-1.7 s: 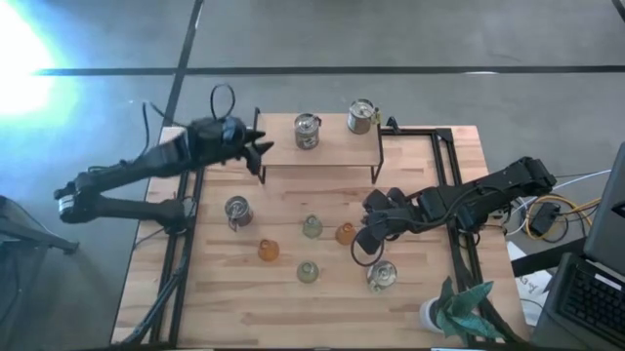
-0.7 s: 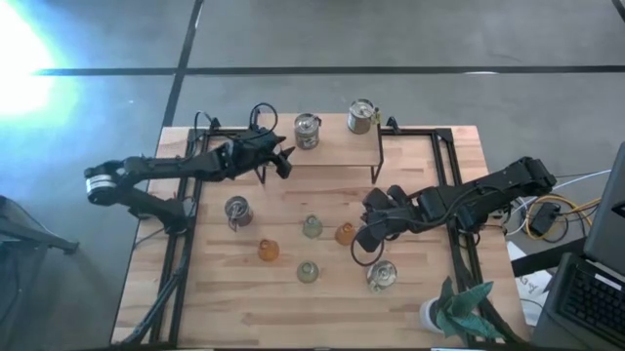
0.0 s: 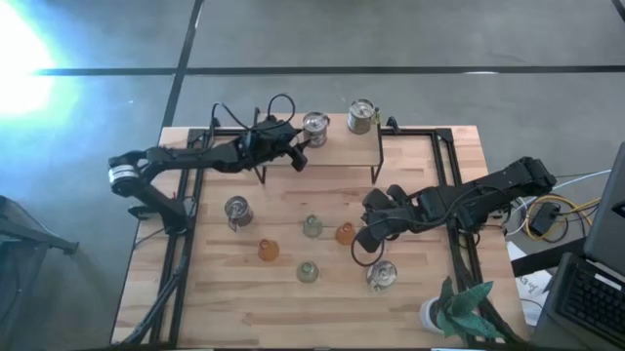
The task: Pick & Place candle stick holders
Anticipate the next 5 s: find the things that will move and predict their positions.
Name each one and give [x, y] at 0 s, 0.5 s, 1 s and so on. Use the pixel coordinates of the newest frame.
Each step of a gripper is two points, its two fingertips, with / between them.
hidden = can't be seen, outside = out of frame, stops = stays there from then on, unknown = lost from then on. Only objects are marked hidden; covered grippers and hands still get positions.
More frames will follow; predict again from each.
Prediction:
silver metal candle holder: [315, 130] [318, 128] [321, 126] [326, 123] [332, 120] [332, 120] [332, 120] [333, 120] stops
robot's left gripper: [302, 130]/[310, 140] [307, 124]/[315, 134] [310, 122]/[317, 132] [313, 123]/[320, 132] [316, 116]/[323, 125] [316, 115]/[323, 124] [317, 116]/[324, 125] [317, 115]/[324, 124] [319, 114]/[327, 122] [298, 112]/[305, 122] [263, 133]/[268, 145]
robot's right gripper: [362, 218]/[363, 216] [362, 218]/[363, 216] [362, 218]/[364, 216] [362, 218]/[363, 216] [362, 218]/[363, 216] [362, 218]/[363, 216] [362, 218]/[363, 216] [362, 218]/[363, 216] [362, 218]/[363, 216] [361, 219]/[363, 217] [377, 262]/[378, 260]

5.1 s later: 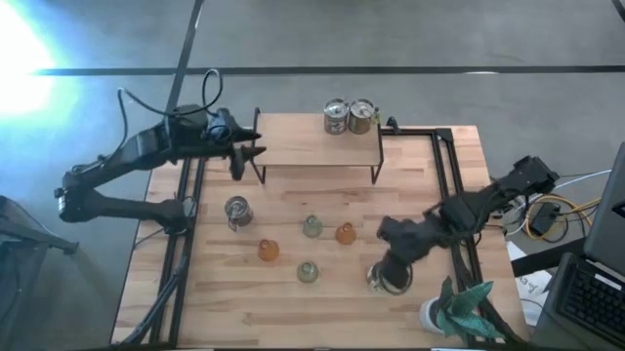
silver metal candle holder: [382, 276] [382, 276] [382, 276] [376, 276] [369, 276] [361, 276] [358, 276] stops
robot's right gripper: [382, 267]/[383, 265] [386, 274]/[388, 272] [387, 272]/[392, 267] [386, 275]/[387, 273] [386, 274]/[388, 272] [382, 268]/[387, 265] [376, 272]/[382, 268] [368, 267]/[376, 263] [365, 271]/[372, 267] stops

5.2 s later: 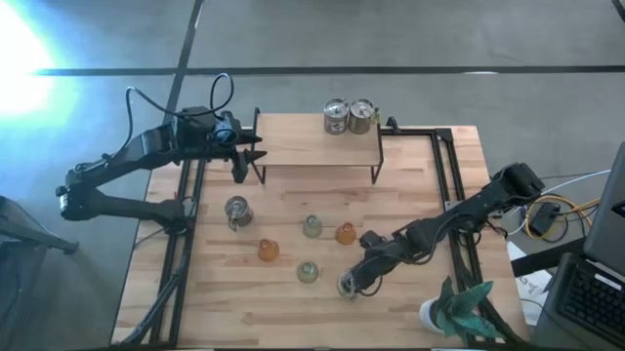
silver metal candle holder: [351, 284] [351, 281] [353, 277] [355, 273] [358, 269] [358, 269] [358, 269] [358, 269] [358, 269] [358, 269] hidden
robot's right gripper: [361, 275]/[362, 275] [367, 271]/[367, 271] [367, 261]/[367, 261] [372, 258]/[372, 258] [372, 238]/[372, 238] [365, 251]/[368, 243] [357, 259]/[365, 244] [351, 254]/[358, 236] [351, 256]/[362, 236] [355, 266]/[370, 249] [353, 268]/[368, 252]

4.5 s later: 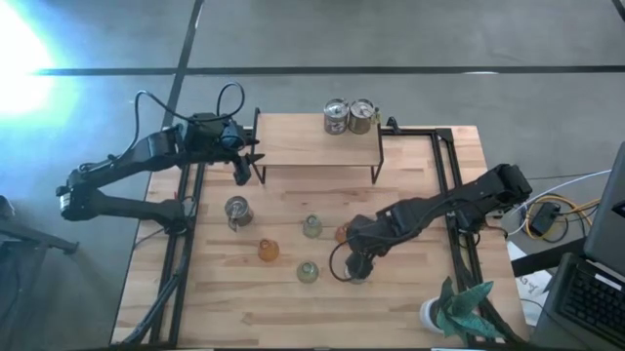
robot's right gripper: [355, 266]/[370, 249] [353, 268]/[368, 252] [349, 287]/[360, 266] [350, 278]/[360, 255] [356, 276]/[367, 254] [356, 268]/[366, 245] [352, 270]/[364, 248] [351, 271]/[363, 250] stops

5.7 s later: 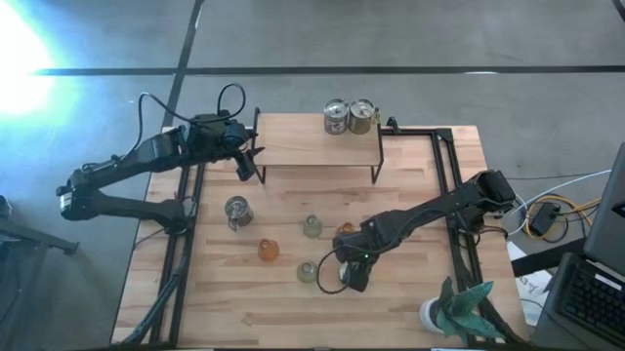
silver metal candle holder: [353, 272] [356, 269] [357, 270] [357, 270] hidden hidden hidden hidden hidden hidden [342, 201]
robot's right gripper: [349, 280]/[358, 258] [350, 277]/[360, 255] [355, 276]/[364, 253] [355, 280]/[362, 255] [357, 280]/[364, 255] [354, 279]/[360, 254] [351, 279]/[359, 256] [352, 279]/[361, 256] [353, 278]/[362, 258] [355, 259]/[364, 238] [341, 222]/[352, 202]

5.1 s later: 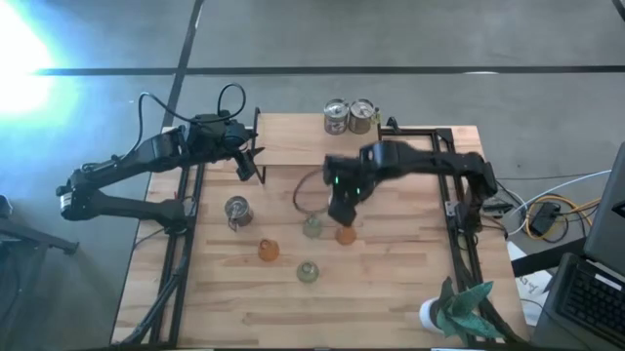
silver metal candle holder: [342, 201] [333, 167] [313, 154] [316, 150] [318, 147] stops
robot's right gripper: [338, 211]/[350, 192] [327, 175]/[341, 161] [309, 161]/[323, 149] [312, 152]/[327, 140] [315, 151]/[329, 138] [314, 152]/[328, 139] [313, 153]/[327, 140] [310, 152]/[325, 139] [309, 152]/[325, 137] [308, 146]/[324, 131] [310, 138]/[327, 121]

